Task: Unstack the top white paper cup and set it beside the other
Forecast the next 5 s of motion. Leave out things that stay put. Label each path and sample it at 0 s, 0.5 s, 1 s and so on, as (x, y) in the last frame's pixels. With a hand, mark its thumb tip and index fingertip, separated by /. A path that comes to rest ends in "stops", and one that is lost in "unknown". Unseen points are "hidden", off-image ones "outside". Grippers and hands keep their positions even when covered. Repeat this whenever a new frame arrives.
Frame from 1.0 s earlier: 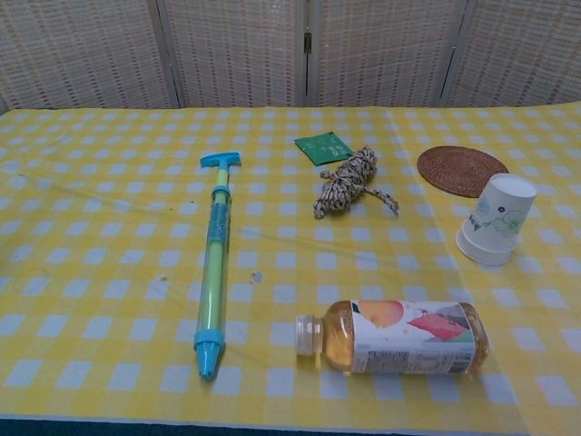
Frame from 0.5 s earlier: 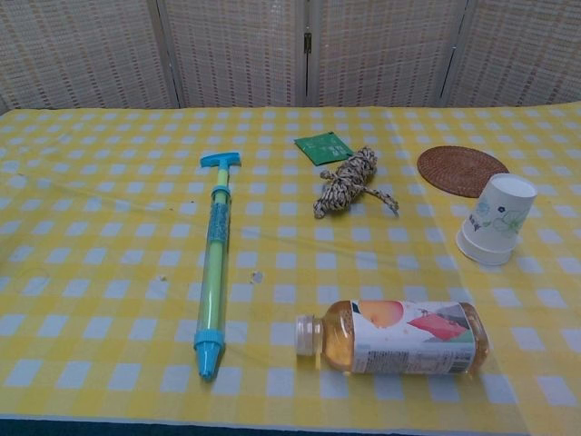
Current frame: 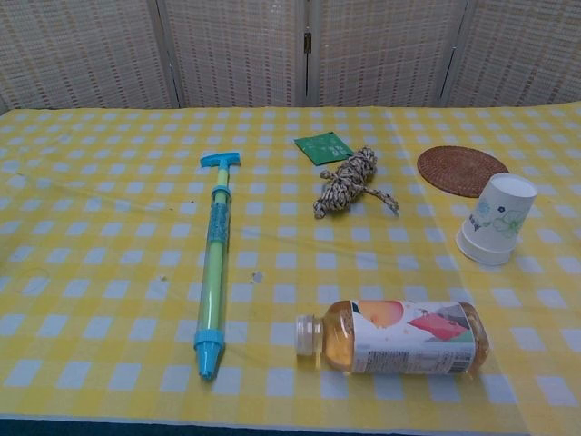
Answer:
white paper cup with blue flowers: (500, 213) (500, 213) (500, 213) (500, 213) (500, 212) (501, 203) (502, 183) (488, 168) (471, 160) (446, 203) (433, 223)
white paper cup with green fern: (495, 225) (495, 225) (495, 225) (495, 225) (494, 225) (492, 219) (486, 212) (474, 221) (479, 223) stops
black and silver robot hand: outside (565, 144)/(539, 130) (546, 206)/(494, 155) (530, 207)/(485, 169) (523, 205)/(485, 177) (523, 193)/(489, 170) (527, 175)/(491, 150) (515, 160)/(477, 134) (498, 151)/(460, 125) (467, 195)/(433, 171) (451, 213)/(419, 191)

